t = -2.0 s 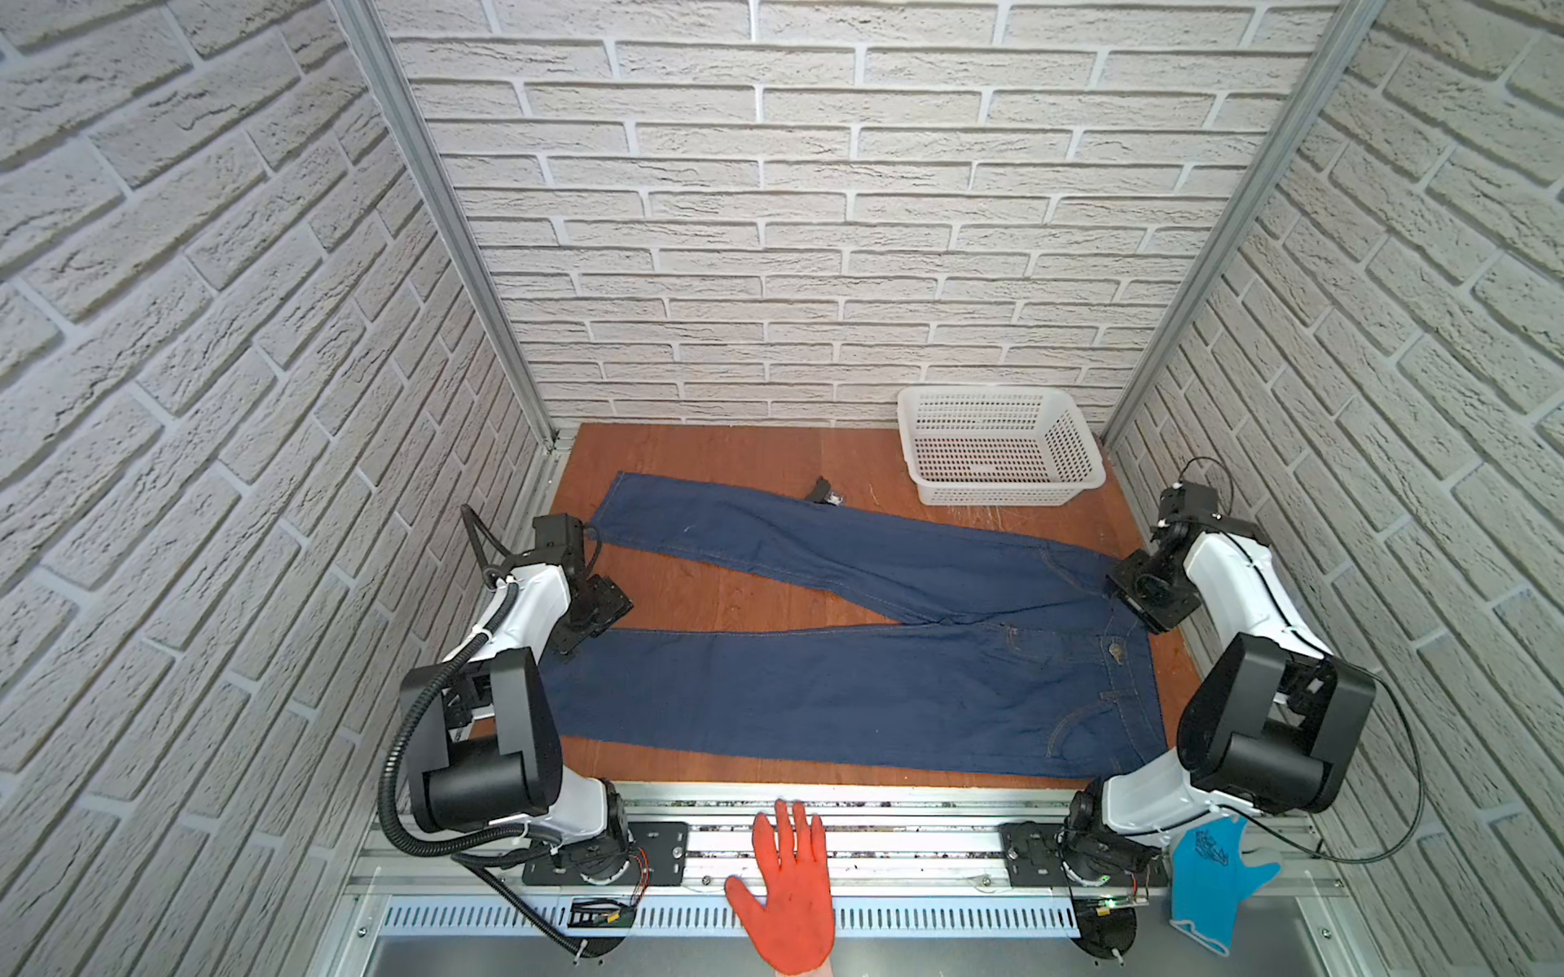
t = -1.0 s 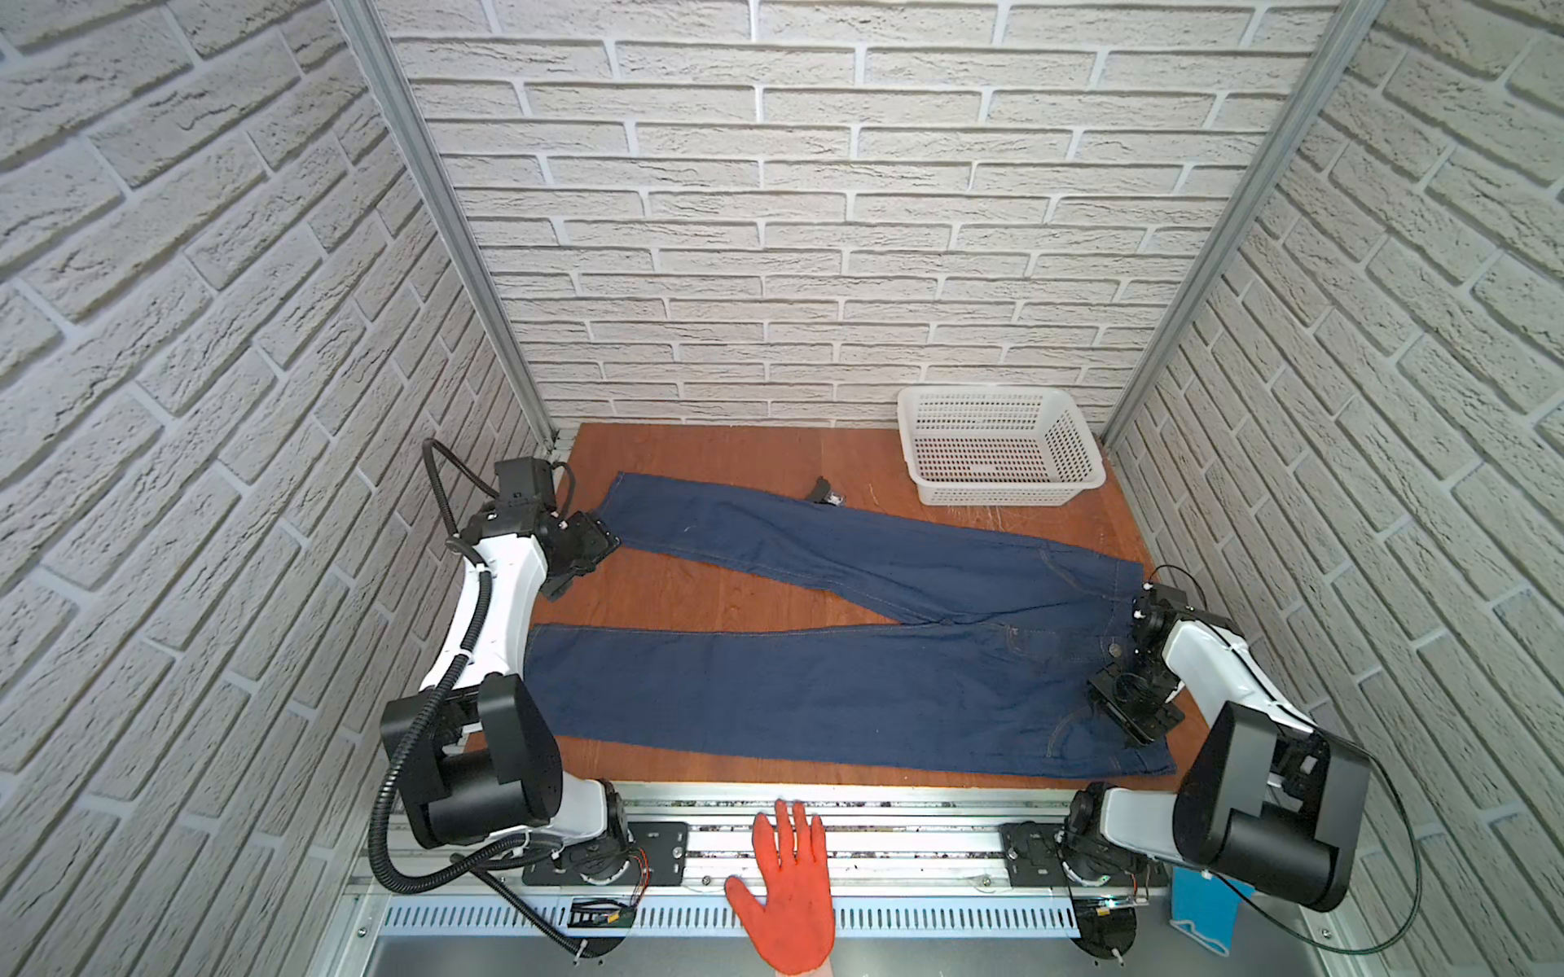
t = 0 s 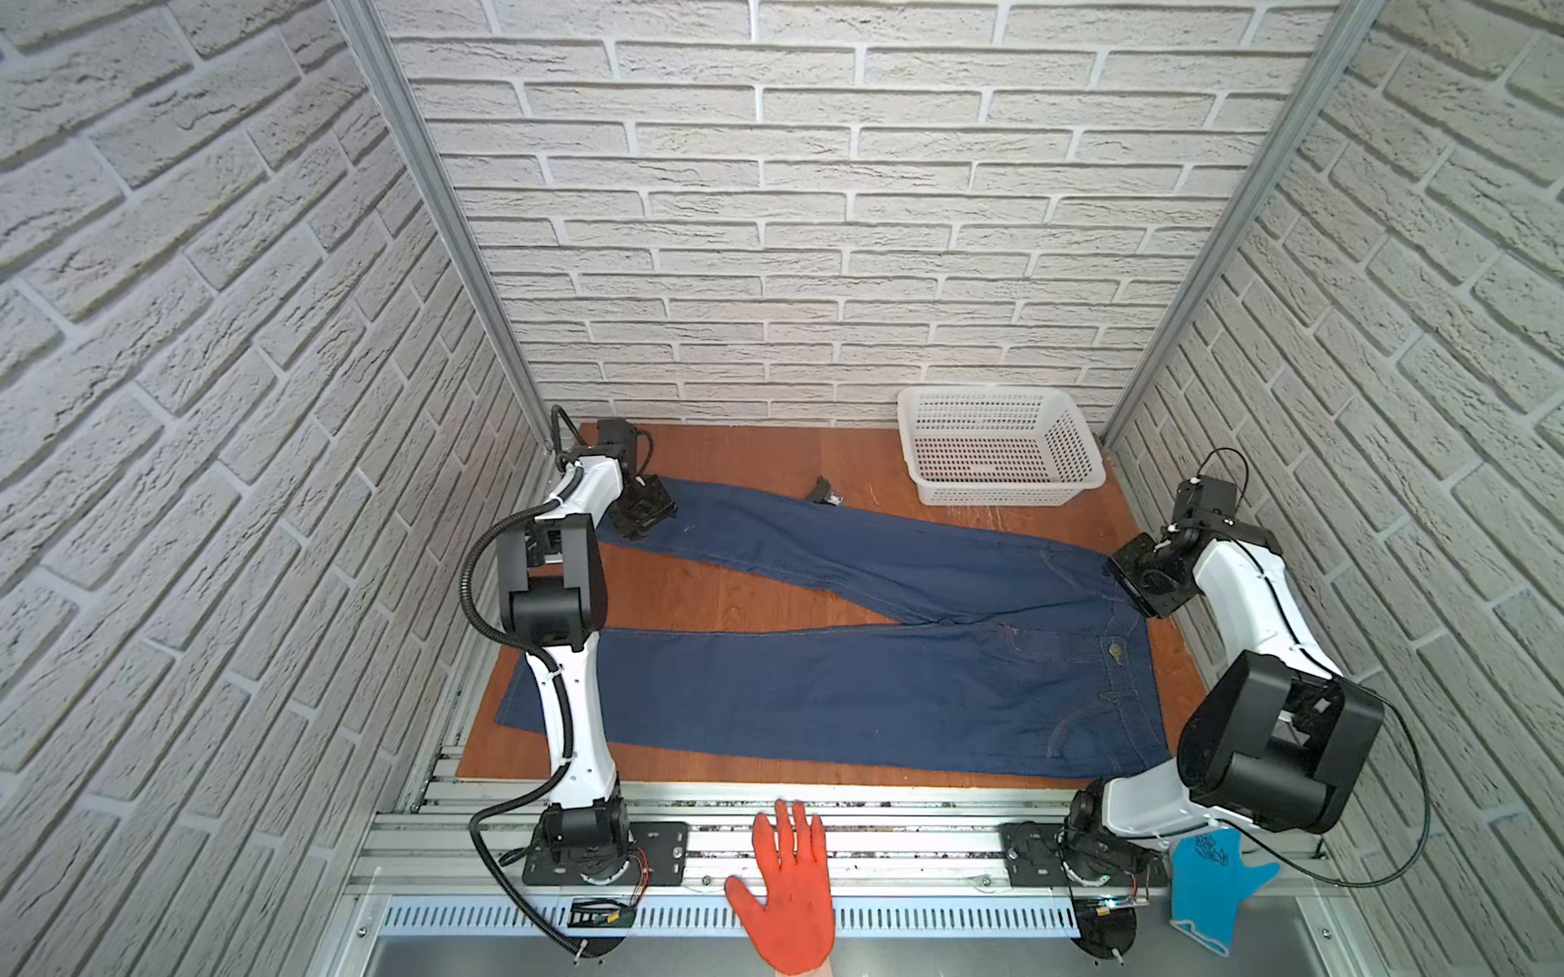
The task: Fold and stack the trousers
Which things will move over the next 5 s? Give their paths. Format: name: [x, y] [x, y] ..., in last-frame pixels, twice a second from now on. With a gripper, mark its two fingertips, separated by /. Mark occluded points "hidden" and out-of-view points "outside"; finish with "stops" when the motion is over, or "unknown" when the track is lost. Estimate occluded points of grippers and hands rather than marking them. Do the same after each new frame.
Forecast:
robot's left gripper: [651, 532]/[672, 515] [604, 557]/[624, 538] [590, 568]/[619, 539] [586, 521]/[618, 491] [587, 521]/[620, 492] [586, 521]/[619, 492] [584, 521]/[618, 492] [570, 507]/[602, 476] [564, 493]/[593, 468] [563, 498]/[591, 478] [563, 504]/[585, 488]
robot's right gripper: [1108, 573]/[1127, 597] [1108, 563]/[1126, 587] [1107, 538]/[1125, 561] [1099, 523]/[1113, 541] [1084, 542]/[1095, 554] [1081, 542]/[1083, 546] [1098, 523]/[1098, 523] [1102, 509]/[1103, 510] [1103, 522]/[1103, 523] [1091, 545]/[1092, 545] [1086, 556]/[1086, 557]

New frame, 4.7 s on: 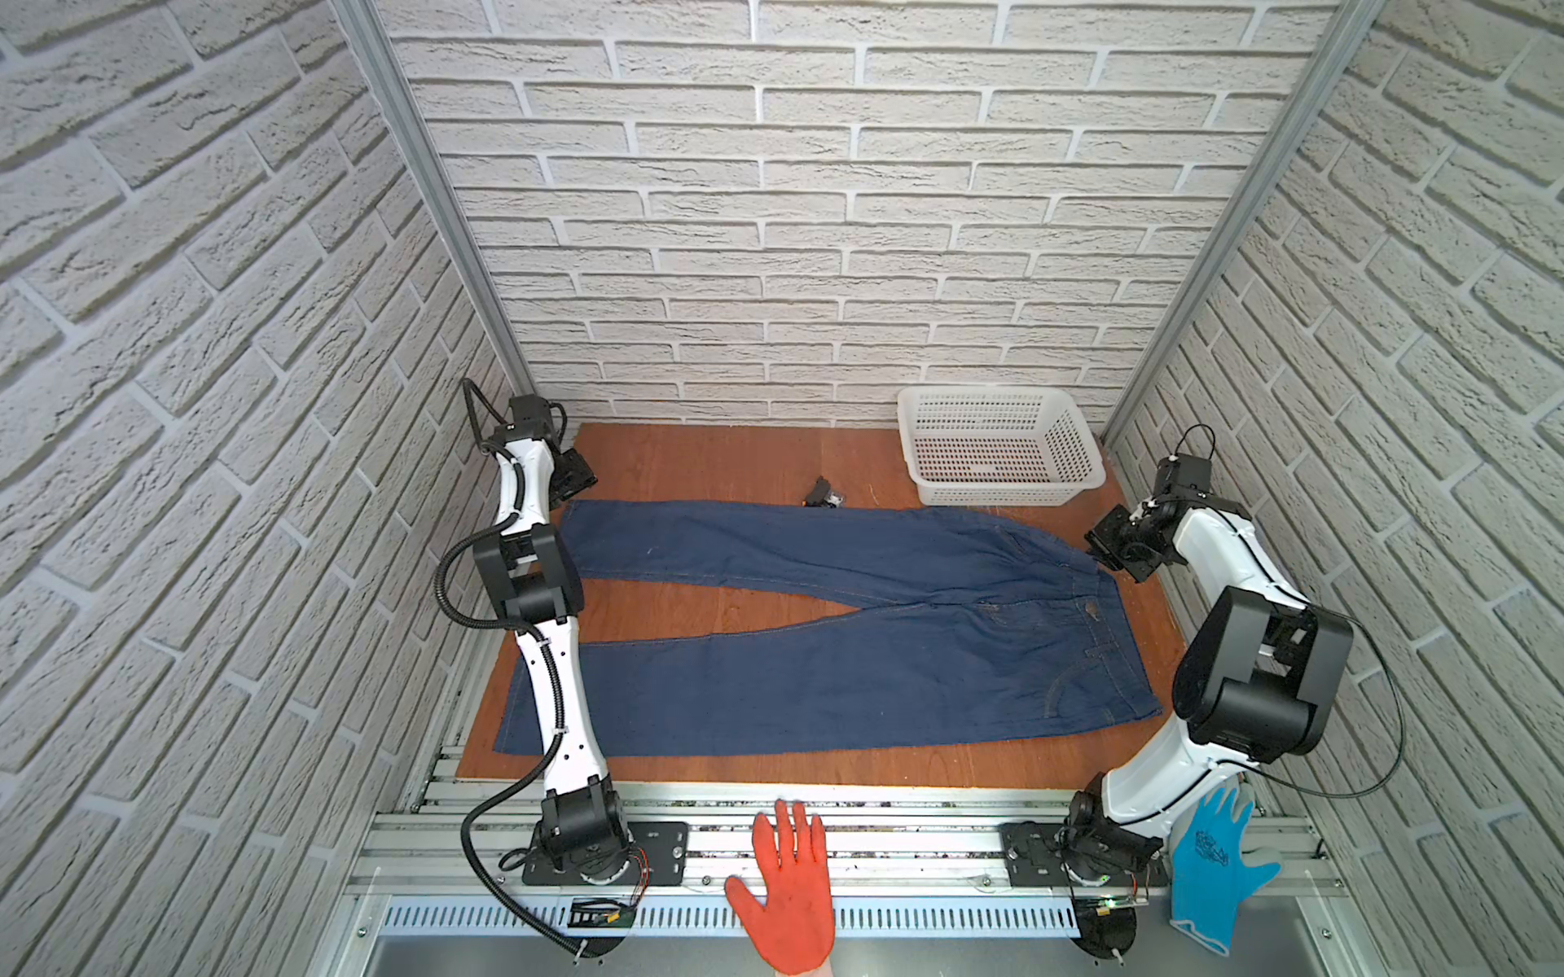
robot's left gripper: [562, 503]/[588, 484] [565, 503]/[583, 490] [574, 500]/[574, 500] [575, 495]/[575, 495] [572, 487]/[572, 487] [561, 486]/[587, 467] [566, 510]/[589, 495] [579, 514]/[583, 512] [569, 504]/[570, 503] [530, 505]/[532, 504] [532, 475]/[533, 474]
robot's right gripper: [1089, 551]/[1089, 551] [1084, 559]/[1085, 559] [1084, 558]/[1085, 559] [1088, 553]/[1088, 553] [1088, 551]/[1088, 551] [1087, 550]/[1087, 551] [1083, 549]/[1083, 550] [1082, 549]/[1083, 550] [1095, 539]/[1096, 539] [1125, 521]/[1125, 521] [1128, 478]/[1128, 479]

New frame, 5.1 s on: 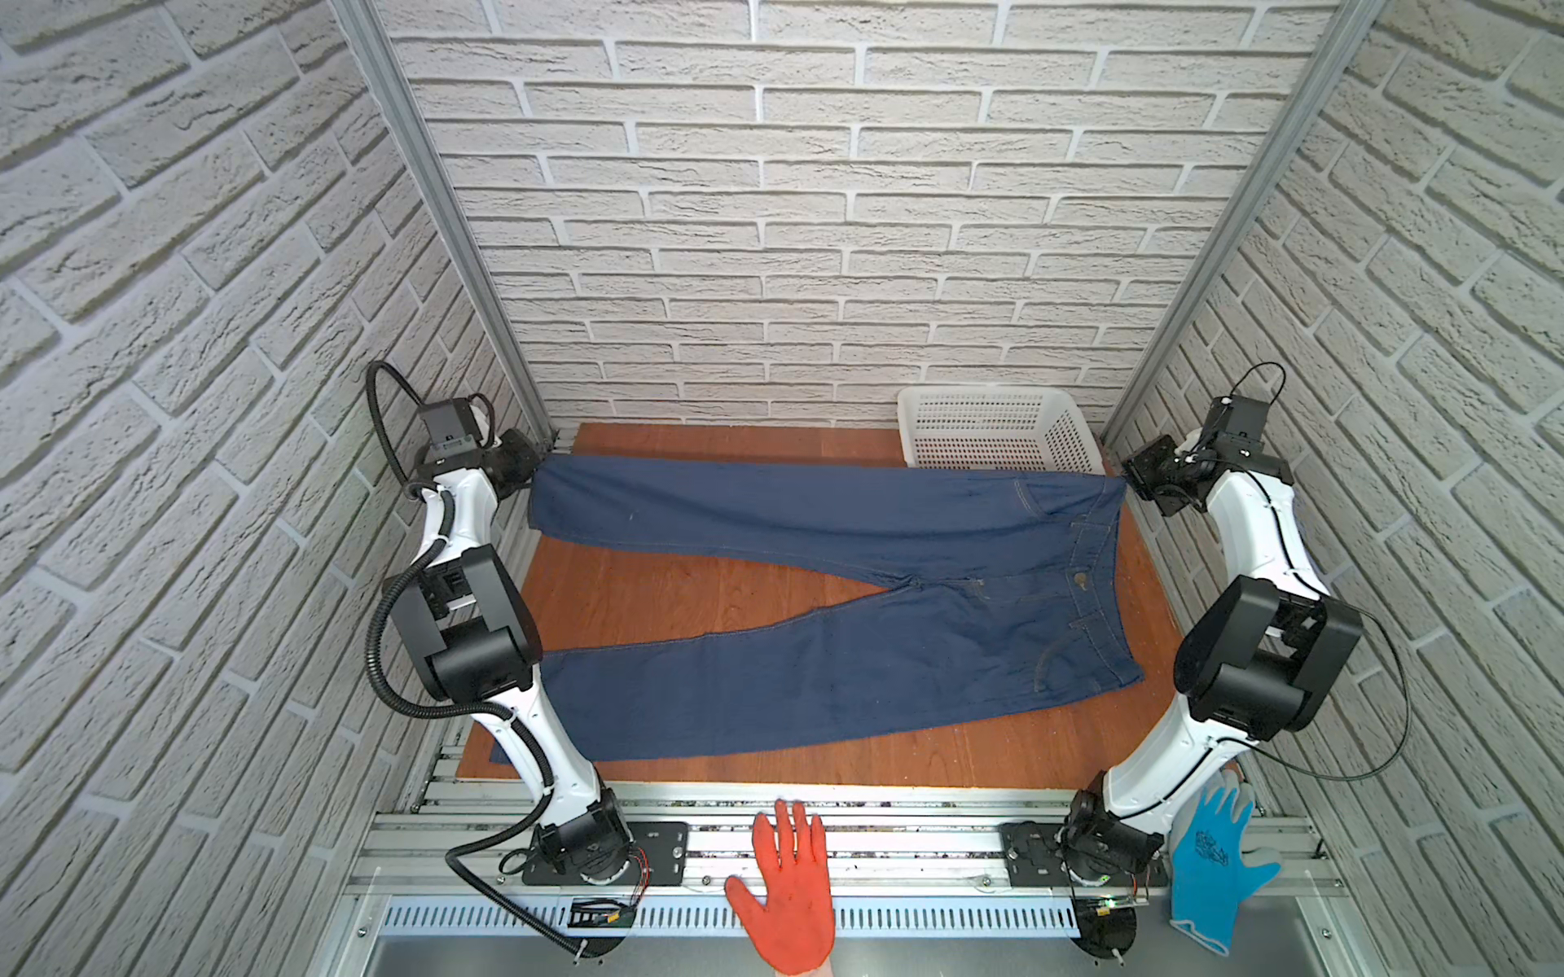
blue denim trousers: [848, 606] [848, 583] [848, 593] [843, 603] [832, 626] [828, 640] [836, 642] [841, 642] [844, 646] [845, 647] [852, 624]
robot's left gripper: [530, 459]/[531, 458] [553, 424]/[554, 423] [545, 461]/[546, 460] [529, 484]/[530, 482] [525, 541]/[526, 539] [519, 589]/[520, 587] [532, 638]/[532, 636] [526, 654]/[527, 652] [531, 689]/[532, 686] [534, 700]/[535, 697] [507, 622]/[507, 620]
robot's right gripper: [1127, 472]/[1127, 472] [1122, 430]/[1123, 430] [1116, 445]/[1116, 446] [1142, 475]/[1142, 475] [1161, 529]/[1161, 529] [1174, 552]/[1175, 553] [1171, 586]/[1171, 587] [1175, 597]/[1175, 598] [1180, 623]/[1181, 624] [1172, 617]/[1172, 618] [1146, 448]/[1147, 449]

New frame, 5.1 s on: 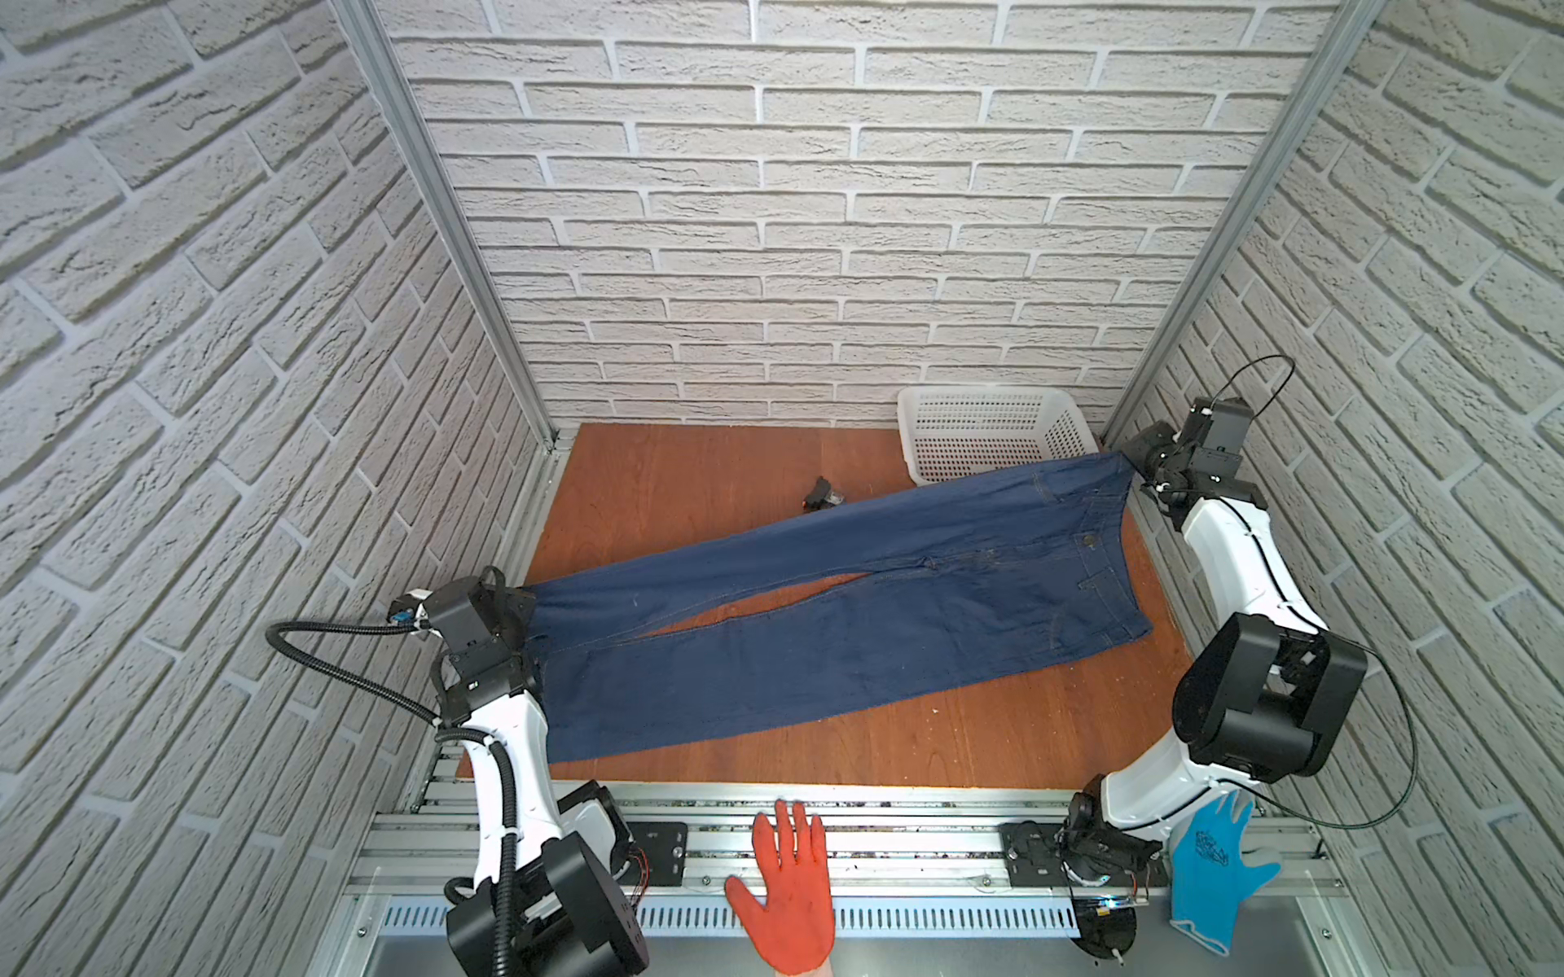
blue denim trousers: [855, 613] [847, 629] [842, 638] [844, 641] [847, 643] [850, 645] stops
robot's left gripper: [499, 605]/[499, 603] [532, 674]/[532, 672] [505, 629]/[506, 627] [543, 699]/[544, 697] [516, 653]/[516, 651] [553, 710]/[553, 707] [537, 689]/[538, 686] [548, 719]/[549, 716] [527, 721]/[538, 666] [570, 708]/[577, 655] [597, 728]/[603, 680]
robot's right gripper: [1146, 446]/[1147, 446] [1135, 565]/[1136, 565] [1162, 533]/[1162, 534] [1159, 593]/[1159, 593] [1182, 571]/[1183, 571] [1181, 606]/[1181, 607] [1183, 611]/[1184, 612] [1187, 630]/[1188, 631] [1183, 612]/[1208, 637] [1056, 569]/[1078, 589] [999, 617]/[1016, 631]

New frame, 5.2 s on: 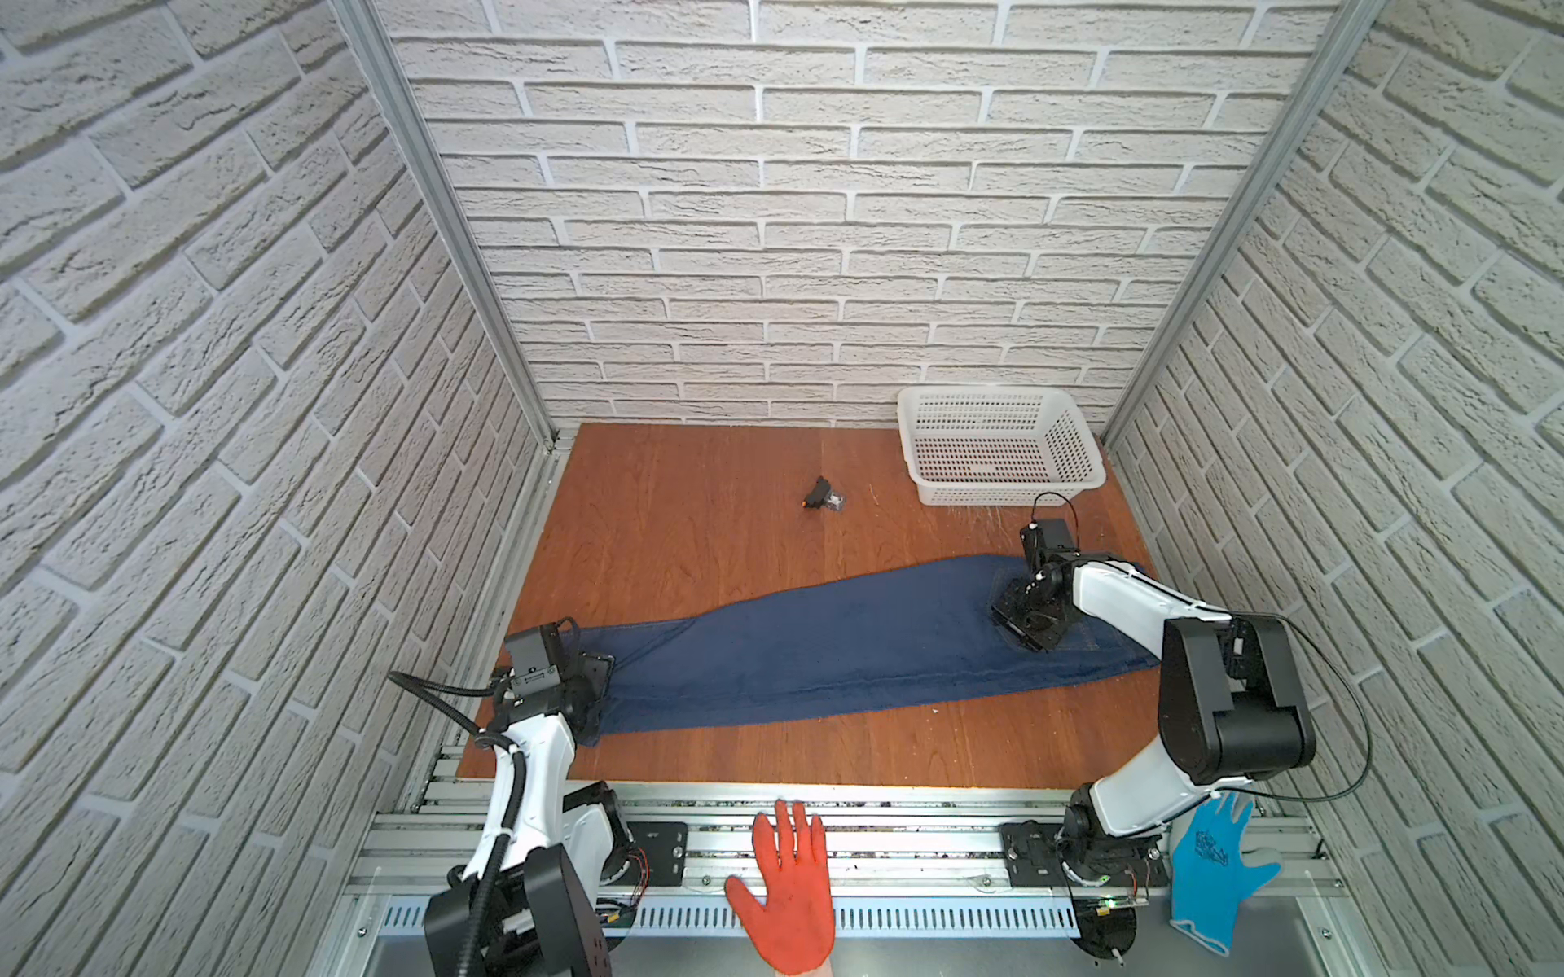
blue denim trousers: [865, 640] [881, 624] [891, 639] [894, 640] [893, 640] [895, 639] [913, 633] [922, 637] [916, 655] stops
robot's left gripper: [596, 713]/[603, 668] [597, 656]/[613, 618] [590, 622]/[615, 580] [586, 633]/[612, 594] [612, 642]/[619, 630] [636, 533]/[638, 532] [859, 496]/[861, 497] [1017, 571]/[1038, 589] [956, 595]/[1005, 622] [901, 633]/[942, 639] [913, 665]/[946, 668]
robot's right gripper: [998, 624]/[1016, 639] [1019, 622]/[1033, 643] [1057, 648]/[1071, 671] [1023, 621]/[1041, 639] [1016, 632]/[1035, 649] [1020, 627]/[1039, 645] [1047, 617]/[1066, 636] [1148, 604]/[1171, 634] [1123, 620]/[1147, 649] [1103, 629]/[1126, 656] [1100, 634]/[1123, 659]

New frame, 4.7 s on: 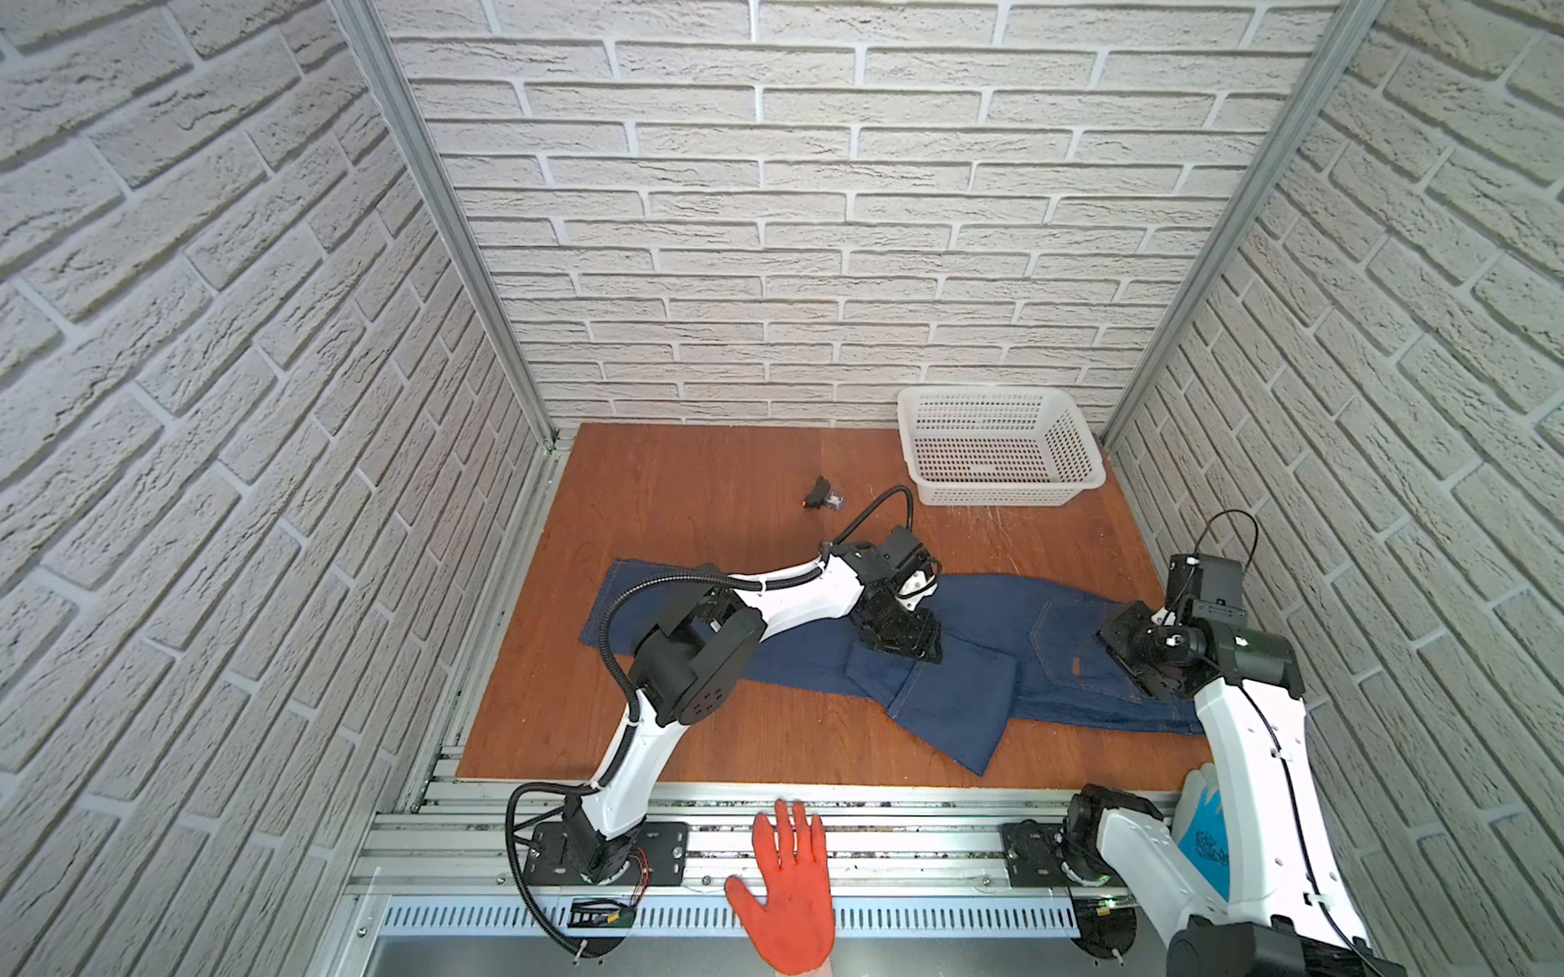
blue denim trousers: [911, 655] [911, 655] [907, 648] [896, 634] [881, 624] [870, 619] stops
robot's left gripper: [907, 654]/[941, 658] [919, 672]/[945, 674] [930, 676]/[931, 676] [815, 577]/[815, 577] [705, 550]/[706, 550] [629, 516]/[630, 516] [612, 542]/[613, 542] [607, 543]/[608, 543] [601, 542]/[602, 542] stops
robot's right gripper: [1101, 632]/[1124, 658] [1100, 634]/[1122, 659] [1099, 636]/[1121, 661] [1088, 637]/[1109, 660] [1062, 649]/[1082, 671] [1061, 649]/[1082, 671] [1061, 674]/[1083, 704] [1043, 690]/[1060, 721] [1047, 695]/[1055, 711] [1056, 698]/[1056, 699] [1065, 718]/[1066, 718]

